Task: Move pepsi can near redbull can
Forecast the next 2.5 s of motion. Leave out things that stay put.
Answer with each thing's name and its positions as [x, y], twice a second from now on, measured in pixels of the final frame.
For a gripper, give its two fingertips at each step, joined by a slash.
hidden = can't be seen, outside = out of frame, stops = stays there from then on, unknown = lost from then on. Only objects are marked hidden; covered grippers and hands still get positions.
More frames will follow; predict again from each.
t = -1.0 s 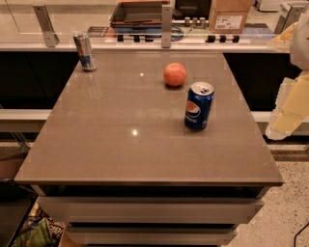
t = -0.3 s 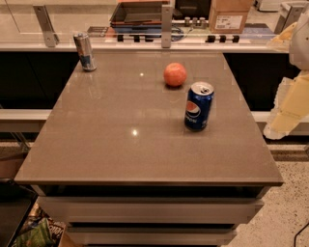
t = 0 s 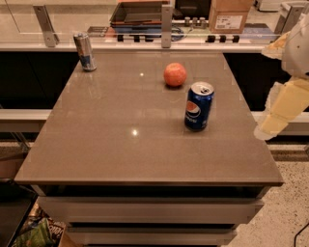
white robot gripper with yellow fingers: [261, 135]/[264, 52] [243, 133]/[260, 60] [230, 129]/[259, 64] [221, 125]/[256, 66] [213, 122]/[249, 66] [207, 124]/[241, 70]

